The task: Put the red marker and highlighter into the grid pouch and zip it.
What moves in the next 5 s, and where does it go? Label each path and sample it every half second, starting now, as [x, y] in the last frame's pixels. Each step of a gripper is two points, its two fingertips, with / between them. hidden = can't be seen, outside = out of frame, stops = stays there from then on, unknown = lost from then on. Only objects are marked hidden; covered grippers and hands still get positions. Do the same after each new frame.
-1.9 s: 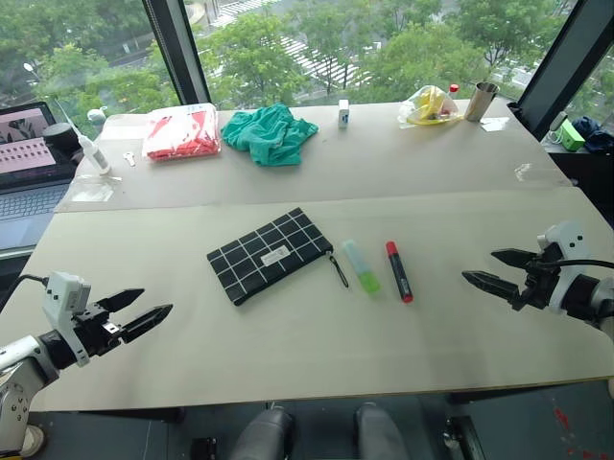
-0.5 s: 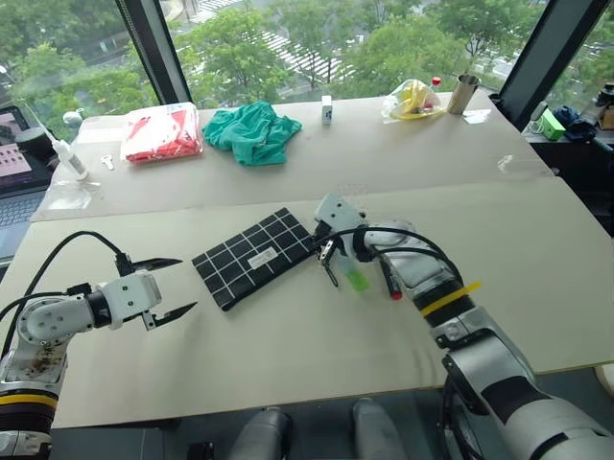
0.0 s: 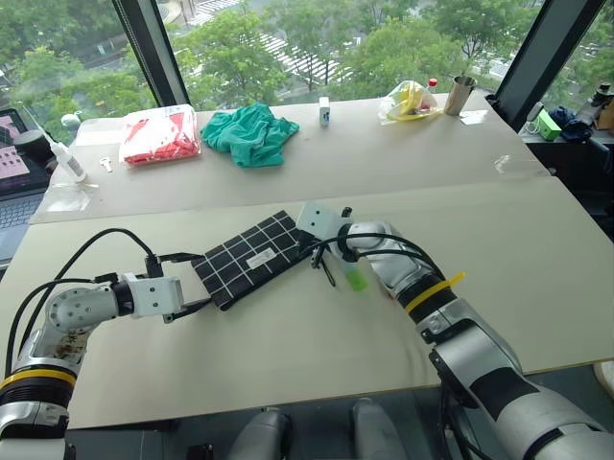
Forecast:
black grid zipper pouch: [253, 259] [253, 255] [256, 251] [257, 246] [262, 242] [267, 241] [269, 241] [269, 242] [269, 242] [271, 242] [273, 239]
left gripper: [204, 256]/[214, 299] [229, 241]/[233, 283] [242, 265]/[246, 273] [242, 259]/[246, 263] [246, 253]/[248, 256] [250, 251]/[252, 254] [251, 250]/[253, 253] [251, 248]/[253, 251] [251, 247]/[253, 250] [255, 243]/[257, 246] [256, 245]/[258, 248]
right gripper: [298, 246]/[297, 252] [301, 249]/[300, 255] [305, 249]/[304, 255] [343, 195]/[326, 210] [340, 211]/[318, 231] [327, 230]/[308, 252] [313, 235]/[298, 253] [288, 244]/[279, 255] [263, 254]/[260, 258] [257, 258]/[251, 273] [325, 230]/[318, 251]

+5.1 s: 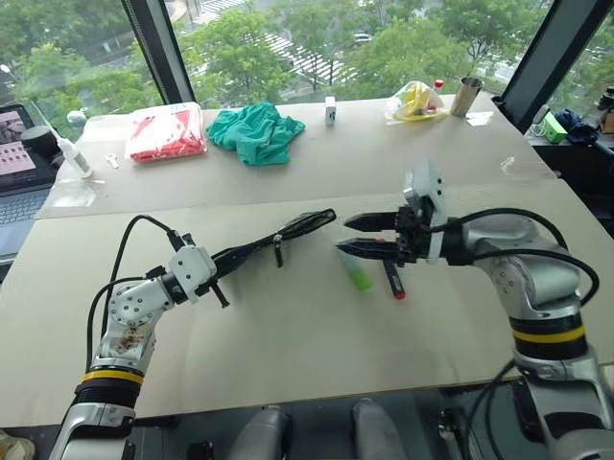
black grid zipper pouch: [273, 239] [273, 241] [273, 241] [273, 245] [272, 249] [276, 250] [280, 251] [284, 249] [285, 248] [289, 253] [289, 252]
red and black marker: [390, 268] [395, 270] [395, 270] [394, 272] [392, 271] [366, 257] [340, 243] [343, 235] [324, 242] [314, 250] [315, 250]
left gripper: [256, 245]/[258, 248] [253, 248]/[255, 251] [253, 249]/[255, 252] [253, 252]/[255, 255] [252, 256]/[254, 259] [256, 257]/[258, 260] [260, 258]/[262, 261] [265, 260]/[267, 264] [266, 261]/[268, 264] stops
right gripper: [342, 223]/[335, 245] [407, 242]/[390, 263] [406, 235]/[393, 258] [396, 250]/[387, 265] [388, 261]/[383, 269] [362, 250]/[360, 259] [336, 239]/[337, 248] [337, 231]/[338, 241] [309, 239]/[310, 249] [298, 243]/[299, 259] [335, 188]/[336, 221]

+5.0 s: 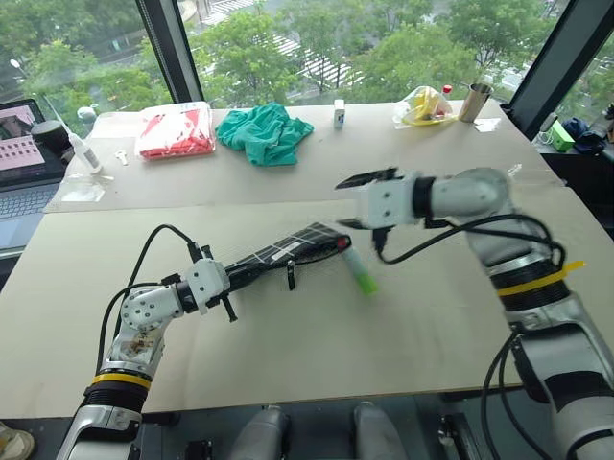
green highlighter: [358, 266] [355, 266] [359, 266] [357, 267] [365, 260] [374, 245] [360, 243] [340, 251] [325, 252] [320, 248] [309, 251]
right gripper: [335, 188]/[336, 221] [374, 233]/[366, 261] [374, 251]/[357, 269] [356, 254]/[350, 273] [361, 255]/[357, 268] [378, 241]/[372, 255] [364, 235]/[360, 253] [340, 243]/[340, 257] [319, 246]/[322, 260] [313, 244]/[315, 256] [296, 247]/[298, 260]

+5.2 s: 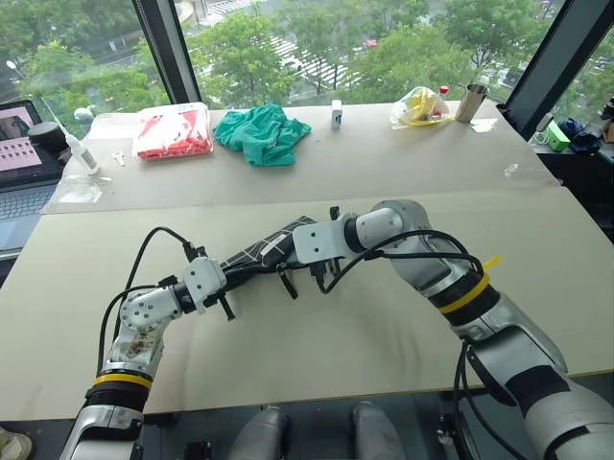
black grid zipper pouch: [282, 250] [292, 253] [294, 253] [294, 252] [295, 252] [299, 255] [308, 261] [310, 264] [310, 268] [307, 273] [303, 274]
green highlighter: [305, 252] [315, 248] [316, 247] [317, 246] [318, 245] hidden [331, 258] hidden hidden hidden hidden
left gripper: [266, 264]/[268, 268] [274, 263]/[276, 267] [274, 259]/[276, 263] [273, 255]/[275, 259] [272, 254]/[274, 258] [275, 256]/[277, 260] [281, 263]/[283, 267] [285, 268]/[287, 274] [289, 266]/[289, 286] [259, 257]/[260, 301] [189, 265]/[205, 303]
right gripper: [291, 248]/[293, 261] [317, 202]/[323, 239] [311, 216]/[311, 253] [286, 257]/[275, 285] [274, 267]/[263, 285] [301, 272]/[299, 277] [359, 269]/[355, 279] [402, 242]/[391, 263] [438, 232]/[421, 261] [453, 254]/[434, 284] [455, 265]/[436, 296]

